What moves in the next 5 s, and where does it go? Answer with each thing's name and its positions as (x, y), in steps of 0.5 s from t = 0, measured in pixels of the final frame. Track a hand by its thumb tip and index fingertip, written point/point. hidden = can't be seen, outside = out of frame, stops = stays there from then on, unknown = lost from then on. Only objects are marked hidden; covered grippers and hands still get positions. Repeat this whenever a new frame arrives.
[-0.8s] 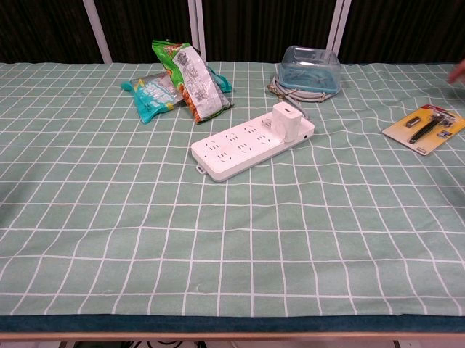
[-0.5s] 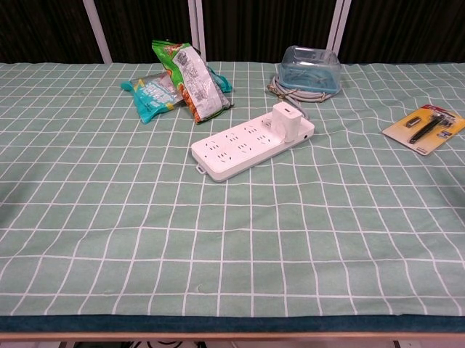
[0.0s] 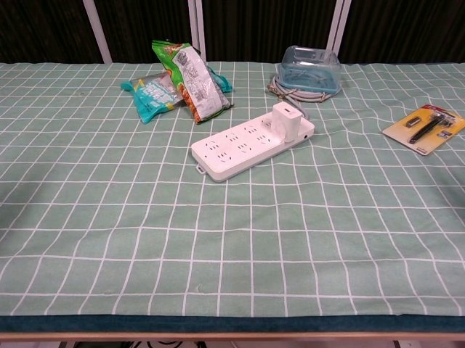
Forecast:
left robot hand: outside (41, 155)/(91, 91) (107, 157)/(151, 105) (174, 165)/(211, 123) (186, 178)/(220, 140) (190, 185)/(223, 146) (193, 187)/(227, 148) (194, 189)/(229, 148) stops
right robot hand: outside outside outside (417, 90)/(396, 11) (362, 95)/(319, 21) (338, 119)/(290, 60) (321, 134)/(278, 87) (307, 142)/(272, 104) (299, 146)/(273, 115) (297, 145)/(276, 118) (297, 144)/(279, 119)

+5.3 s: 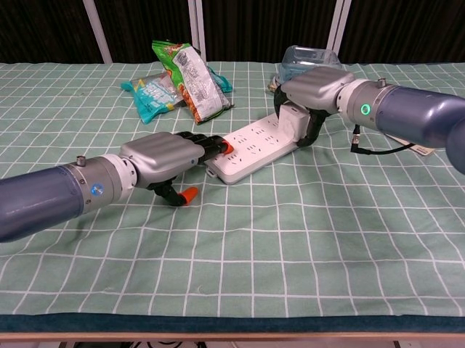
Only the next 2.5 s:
white charger plug: (294, 122) (294, 106) (294, 81) (334, 46) (421, 138) (425, 187)
left robot hand: (198, 189)/(232, 150) (198, 188)/(233, 151) (198, 188)/(232, 150) (158, 97)/(191, 42) (0, 62)/(18, 7) outside
right robot hand: (297, 144)/(280, 119) (297, 129)/(279, 100) (296, 107)/(278, 75) (333, 78)/(317, 33) (421, 166)/(400, 130) (433, 181)/(395, 107)

